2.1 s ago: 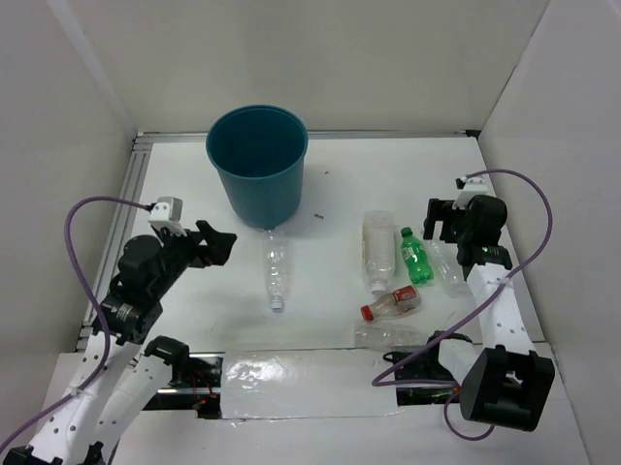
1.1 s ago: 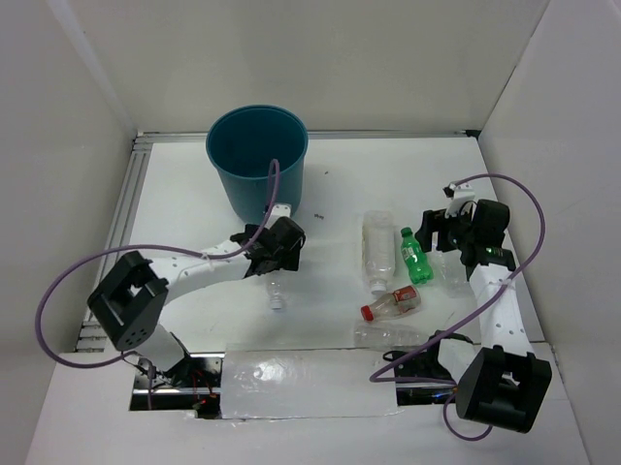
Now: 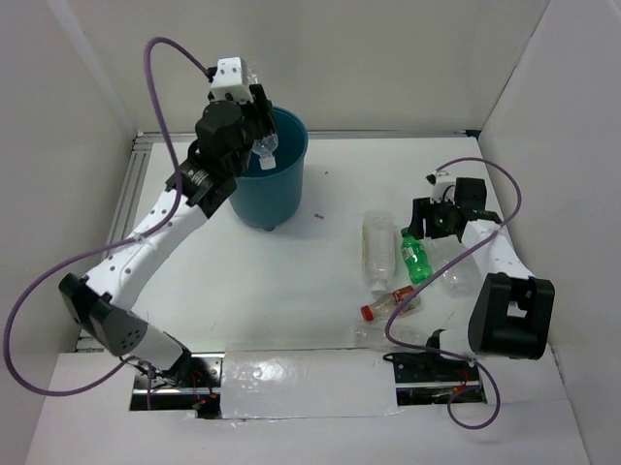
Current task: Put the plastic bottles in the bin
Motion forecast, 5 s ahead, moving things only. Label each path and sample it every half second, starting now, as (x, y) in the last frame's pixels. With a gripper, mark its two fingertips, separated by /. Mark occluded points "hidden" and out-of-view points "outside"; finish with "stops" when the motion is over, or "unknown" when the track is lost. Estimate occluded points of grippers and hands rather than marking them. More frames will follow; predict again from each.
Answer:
clear plastic bottle: (258, 114) (258, 144) hidden hidden hidden hidden hidden hidden hidden hidden hidden
green plastic bottle: (415, 257) (415, 257) (416, 229) (400, 176) (295, 118) (263, 157) (257, 162) (257, 162) (255, 163) stops
clear plastic bottle: (391, 336) (391, 336) (391, 336) (391, 336) (391, 336) (391, 336) (391, 336) (391, 336) (391, 336) (391, 329) (367, 270)
robot's left gripper: (248, 104)/(270, 102) (234, 122)/(268, 118) (292, 165)/(329, 178) (304, 297)/(321, 326) (322, 311)/(336, 343) (333, 311)/(346, 345) (353, 310)/(361, 346) (374, 313)/(375, 346) (374, 324)/(373, 347) (372, 327)/(373, 343) (348, 285)/(353, 302)
robot's right gripper: (408, 231)/(427, 228) (402, 243)/(420, 237) (405, 251)/(422, 247) (402, 157)/(419, 148) (268, 118)/(275, 99) (257, 126)/(269, 104) (401, 140)/(408, 137) (425, 225)/(436, 223) (423, 235)/(439, 232) (422, 234)/(437, 232) (428, 218)/(444, 212)

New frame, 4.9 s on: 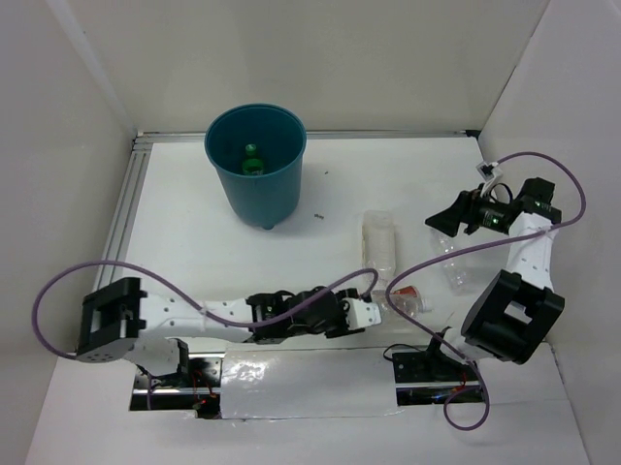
clear plastic bottle: (390, 305) (299, 167) (251, 121) (252, 158) (250, 160) stops
clear plastic bottle: (449, 259) (449, 259) (449, 259) (449, 259) (441, 224) (395, 151) (289, 150) (256, 159) stops
large square clear bottle: (378, 251) (378, 251) (378, 251) (378, 251) (378, 251) (378, 251) (378, 251) (378, 251) (378, 251) (371, 245) (341, 163)
robot's left gripper: (355, 303)/(359, 320) (261, 180)/(277, 188) (234, 144)/(255, 147) (240, 125)/(278, 132) (300, 231)/(329, 248) (294, 277)/(322, 289) (302, 285)/(330, 297) (352, 253)/(384, 258) (361, 255)/(392, 255) (348, 257)/(377, 259) (322, 161)/(359, 163)
robot's right gripper: (427, 220)/(443, 213) (431, 219)/(446, 213) (428, 232)/(445, 227) (440, 246)/(465, 244) (438, 252)/(446, 251) (349, 121)/(357, 108) (239, 124)/(252, 101) (377, 90)/(385, 87) (447, 190)/(462, 191) (458, 200)/(462, 200) (436, 228)/(449, 226)

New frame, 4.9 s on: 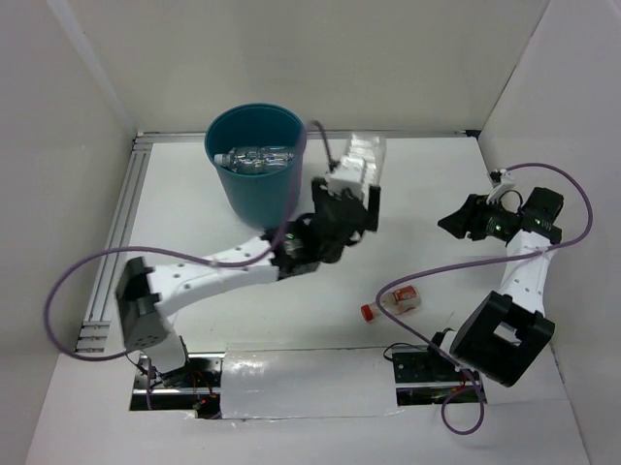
large square clear bottle: (359, 176) (253, 99) (264, 133) (266, 138) stops
bottle with red cap and label: (392, 303) (392, 303) (392, 303) (392, 303) (392, 303) (393, 300) (355, 188) (266, 118) (219, 117) (226, 121) (226, 128)
robot's left gripper: (337, 194)/(372, 200) (244, 124)/(278, 112) (243, 131)/(278, 123) (222, 121)/(260, 111) (226, 189)/(261, 200) (212, 254)/(243, 259) (221, 263)/(251, 268) (228, 264)/(257, 269) (230, 270)/(259, 274) (232, 270)/(261, 274) (241, 267)/(269, 273)
robot's right gripper: (439, 221)/(452, 220) (427, 252)/(441, 245) (425, 256)/(441, 239) (406, 262)/(414, 236) (396, 304)/(381, 272) (385, 316)/(376, 301) (346, 204)/(346, 191) (255, 93)/(260, 81) (202, 107)/(206, 97) (211, 125)/(224, 107) (228, 107)/(247, 84)

